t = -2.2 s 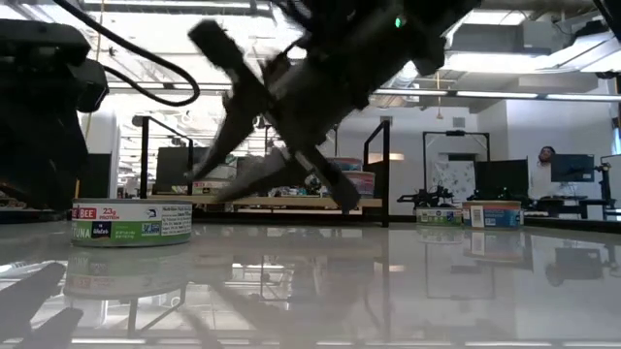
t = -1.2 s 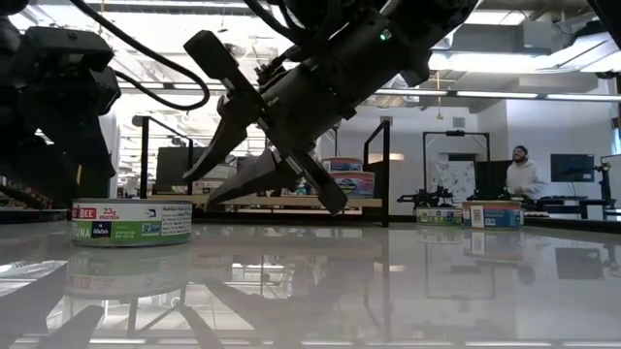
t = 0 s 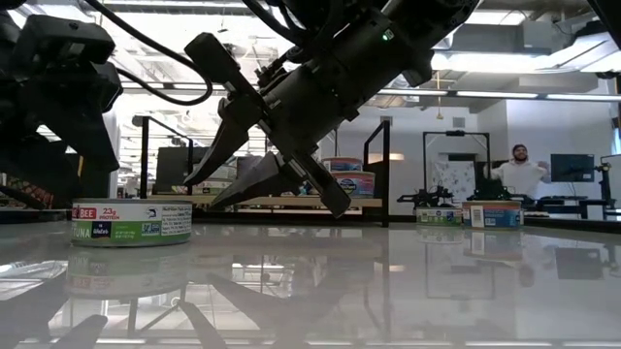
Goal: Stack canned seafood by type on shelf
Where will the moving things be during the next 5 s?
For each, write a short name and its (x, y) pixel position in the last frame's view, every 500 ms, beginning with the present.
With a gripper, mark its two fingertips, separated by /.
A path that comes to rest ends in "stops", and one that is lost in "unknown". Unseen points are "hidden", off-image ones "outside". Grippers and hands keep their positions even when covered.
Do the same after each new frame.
green and white tuna can: (132, 223) (132, 223) (131, 223) (133, 223) (140, 222) (143, 222) stops
robot's left gripper: (90, 199)/(114, 169) (90, 199)/(113, 169) (91, 199)/(113, 169) (87, 200)/(109, 170) (53, 209)/(92, 174) (50, 209)/(93, 172) (54, 207)/(93, 169) (74, 211)/(111, 166) (66, 212)/(106, 159) (66, 211)/(108, 158) (62, 222)/(105, 168)
robot's right gripper: (193, 182)/(215, 203) (197, 186)/(221, 209) (185, 205)/(216, 236) (185, 206)/(217, 233) (199, 203)/(219, 216) (200, 204)/(216, 213) (197, 201)/(212, 211) (204, 206)/(212, 211) (206, 208)/(208, 209) (207, 209)/(209, 211) (211, 211)/(213, 213)

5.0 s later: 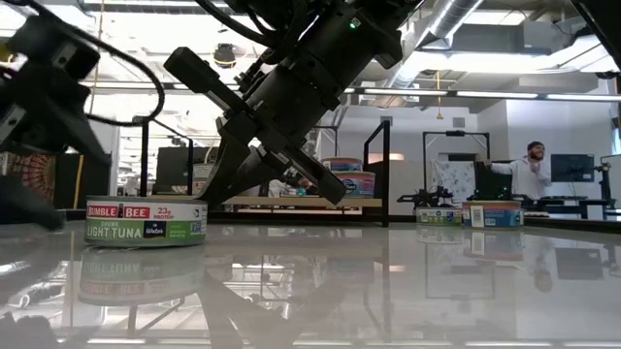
green and white tuna can: (146, 223) (150, 214) (154, 216) (155, 216) (159, 209) (159, 200) (154, 199) (151, 195) (166, 190) (180, 185) (195, 179)
robot's left gripper: (62, 222)/(105, 168) (69, 233)/(116, 176) (105, 232)/(148, 179) (79, 243)/(129, 189) (106, 244)/(153, 191) (125, 247)/(168, 193) (126, 247)/(157, 209) (139, 239)/(160, 213) (148, 227)/(165, 204) (215, 186)/(226, 167) (220, 158)/(226, 144)
robot's right gripper: (211, 211)/(213, 213) (220, 218)/(222, 219) (217, 216)/(219, 217) (222, 220)/(224, 221) (222, 221)/(224, 222) (222, 222)/(226, 224) (217, 217)/(227, 223) (219, 211)/(229, 217) (315, 172)/(322, 175) (447, 172)/(450, 174) (453, 150)/(454, 153)

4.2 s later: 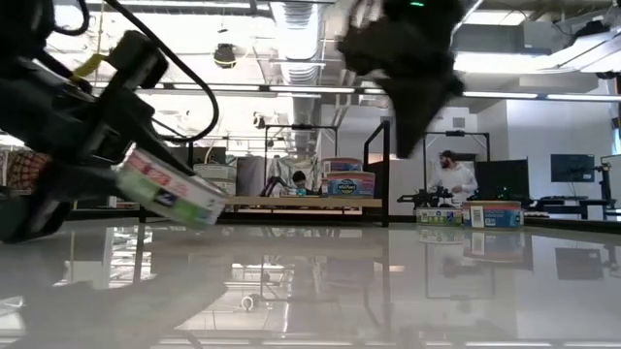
green and white tuna can: (172, 188) (186, 183) (201, 177) (215, 172) (213, 175) (213, 176) (216, 177) stops
robot's left gripper: (176, 208)/(190, 185) (225, 164)/(233, 148) (218, 161)/(224, 147) (213, 175)/(220, 154) (202, 184)/(210, 164) (204, 178)/(211, 158) (208, 181)/(214, 161) (212, 184)/(216, 164) (212, 174)/(216, 154) (216, 183)/(223, 163) (200, 186)/(210, 166)
robot's right gripper: (402, 158)/(406, 159) (459, 166)/(462, 169) (451, 147)/(452, 150) (456, 149)/(456, 152) (456, 149)/(456, 152) (439, 134)/(438, 139) (349, 86)/(349, 88) (271, 123)/(271, 124) (256, 162)/(256, 162) (234, 166)/(234, 166) (246, 175)/(246, 175)

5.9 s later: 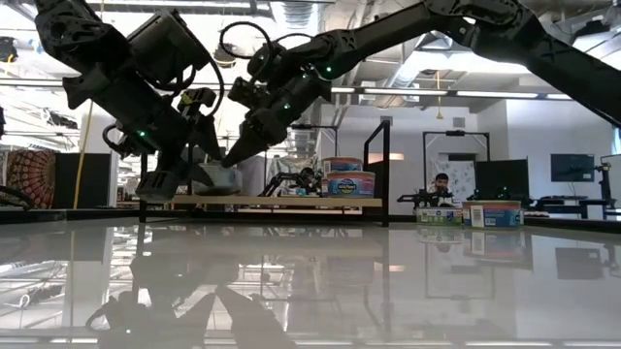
green and white tuna can: (216, 181) (216, 185) (216, 187) (216, 187) (216, 187) (197, 186) stops
robot's left gripper: (212, 180)/(220, 159) (209, 154)/(221, 133) (222, 115)/(237, 90) (171, 98)/(169, 66) (127, 68)/(117, 38) (118, 61)/(105, 30) stops
robot's right gripper: (223, 163)/(223, 163) (238, 171)/(238, 171) (274, 168)/(274, 168) (242, 149)/(242, 149) (221, 167)/(221, 167) (201, 175)/(202, 175) (199, 150)/(199, 150) (202, 169)/(203, 170) (206, 177)/(207, 177) (206, 171)/(207, 171) (236, 103)/(237, 104)

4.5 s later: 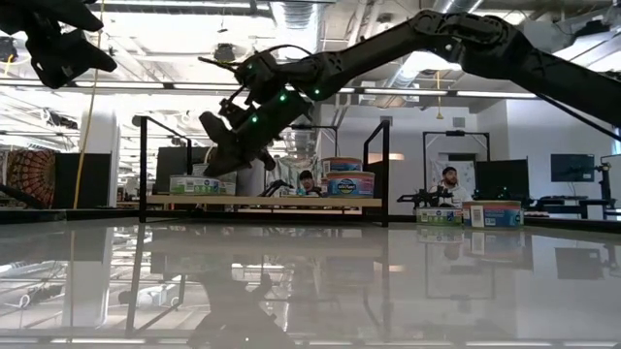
blue and pink salmon can: (492, 215) (492, 215) (492, 215) (492, 215) (492, 215) (492, 215) (491, 216) (478, 217) (405, 220) (290, 218) (288, 218)
robot's left gripper: (115, 62)/(104, 29) (116, 63)/(103, 32) (114, 80)/(105, 50) (118, 62)/(110, 30) (133, 67)/(131, 37) (163, 97)/(169, 71) (169, 120)/(180, 94) (168, 120)/(175, 96) (151, 133)/(156, 109) (137, 136)/(137, 110) (146, 122)/(144, 91)
robot's right gripper: (206, 171)/(207, 171) (236, 103)/(237, 104) (275, 92)/(276, 93) (315, 118)/(316, 118) (450, 136)/(451, 137) (492, 162)/(493, 162) (490, 208)/(490, 207) (494, 215)/(495, 214) (420, 216)/(421, 217) (285, 156)/(287, 158) (432, 144)/(433, 145)

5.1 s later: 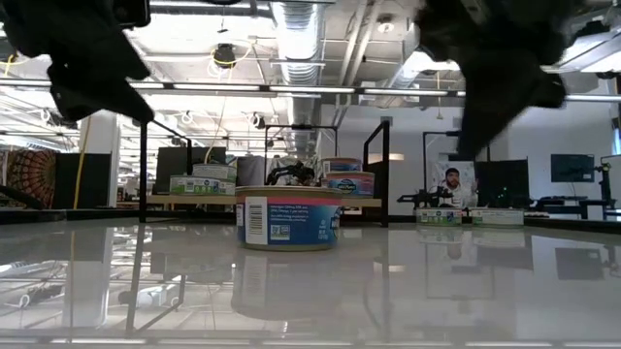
robot's left gripper: (154, 113)/(151, 79) (195, 166)/(209, 134) (203, 158)/(225, 121) (211, 175)/(235, 140) (216, 199)/(243, 168) (214, 201)/(240, 169) (213, 201)/(239, 170) (208, 203)/(238, 169) (208, 204)/(238, 170) (208, 206)/(240, 172) (205, 210)/(237, 177)
robot's right gripper: (461, 153)/(462, 154) (412, 145)/(419, 151) (366, 151)/(392, 176) (345, 150)/(373, 177) (350, 145)/(373, 168) (331, 162)/(354, 185) (317, 195)/(341, 218) (323, 199)/(333, 209) stops

